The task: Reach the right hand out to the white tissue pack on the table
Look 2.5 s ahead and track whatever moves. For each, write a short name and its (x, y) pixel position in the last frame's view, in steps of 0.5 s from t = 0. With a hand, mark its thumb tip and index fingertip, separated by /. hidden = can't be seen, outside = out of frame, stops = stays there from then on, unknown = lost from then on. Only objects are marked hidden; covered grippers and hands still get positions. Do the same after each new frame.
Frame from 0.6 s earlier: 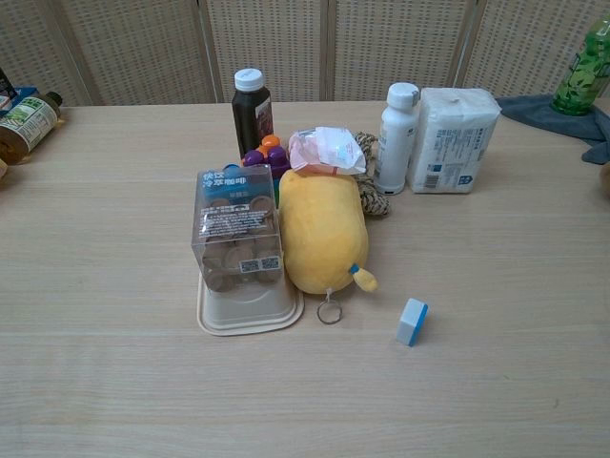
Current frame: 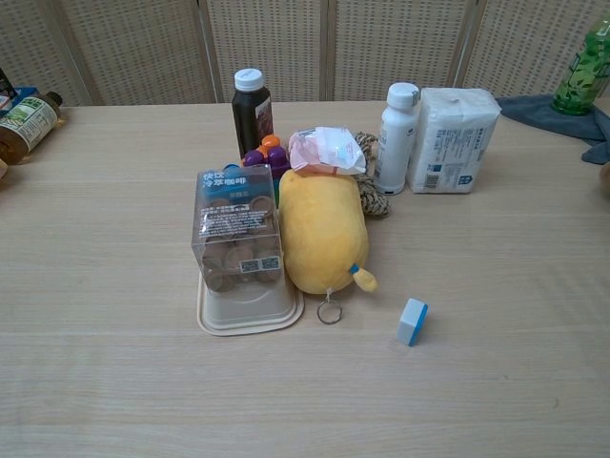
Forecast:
white tissue pack: (451, 140) (451, 140) (451, 140) (455, 142) (463, 127) (466, 101)
five-fingered robot hand: outside (506, 153)/(475, 52) (472, 145)/(441, 63) (463, 145)/(445, 77) (468, 135)/(460, 75) (471, 111)/(463, 46)

